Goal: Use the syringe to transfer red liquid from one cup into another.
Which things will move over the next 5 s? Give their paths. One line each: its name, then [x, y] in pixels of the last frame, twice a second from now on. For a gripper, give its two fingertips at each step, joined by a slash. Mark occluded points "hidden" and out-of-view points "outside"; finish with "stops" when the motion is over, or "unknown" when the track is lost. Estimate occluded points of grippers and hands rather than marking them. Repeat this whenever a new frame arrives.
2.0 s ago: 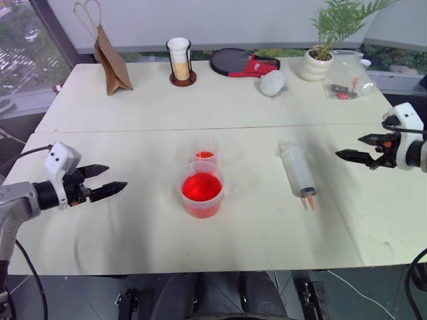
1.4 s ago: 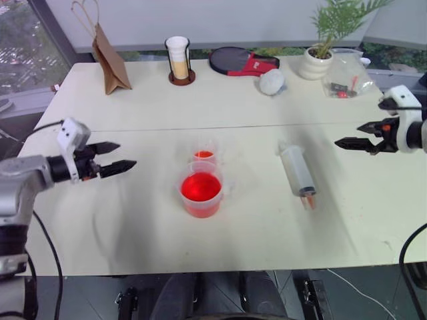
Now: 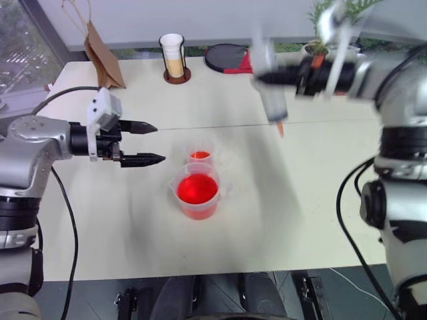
large clear plastic syringe: [269, 81] [230, 88] [188, 147] [187, 152] [187, 154] [187, 157] [190, 152] [190, 150] [202, 126] [211, 105] [201, 93]
left gripper: [158, 129]/[166, 158] [146, 118]/[155, 149] [137, 111]/[147, 144] [151, 99]/[159, 132] [165, 99]/[170, 130] [180, 105]/[182, 123] [189, 108]/[189, 113] [191, 105]/[189, 109] [159, 94]/[164, 110] [139, 89]/[148, 111] [138, 81]/[150, 101]
right gripper: [266, 72]/[254, 79] [231, 67]/[213, 78] [193, 133]/[175, 149] [192, 139]/[174, 155] [193, 141]/[174, 156] [192, 143]/[173, 159] [195, 137]/[175, 152] [196, 139]/[177, 153] [208, 118]/[187, 129] [218, 98]/[197, 105] [207, 83]/[189, 91]

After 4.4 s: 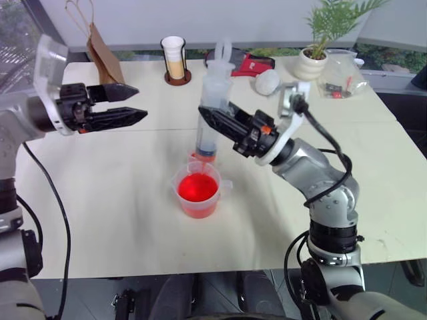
large clear plastic syringe: [213, 107] [203, 95] [199, 97] [202, 99] [198, 103] [192, 107] [196, 105] [192, 110] [203, 113] [254, 116] [304, 119]
left gripper: [139, 91]/[148, 113] [138, 82]/[150, 103] [169, 49]/[183, 74] [185, 41]/[198, 68] [183, 37]/[195, 64] [185, 31]/[192, 59] [194, 51]/[195, 59] [187, 60]/[188, 67] [188, 69]/[189, 78] [192, 92]/[194, 111] [195, 115]/[198, 145]
right gripper: [220, 101]/[198, 108] [210, 86]/[190, 94] [205, 88]/[187, 97] [207, 90]/[189, 100] [204, 93]/[185, 103] [198, 97]/[179, 107] [202, 95]/[184, 105] [198, 98]/[180, 108] [207, 99]/[190, 109] [253, 102]/[240, 110] [300, 105]/[290, 111]

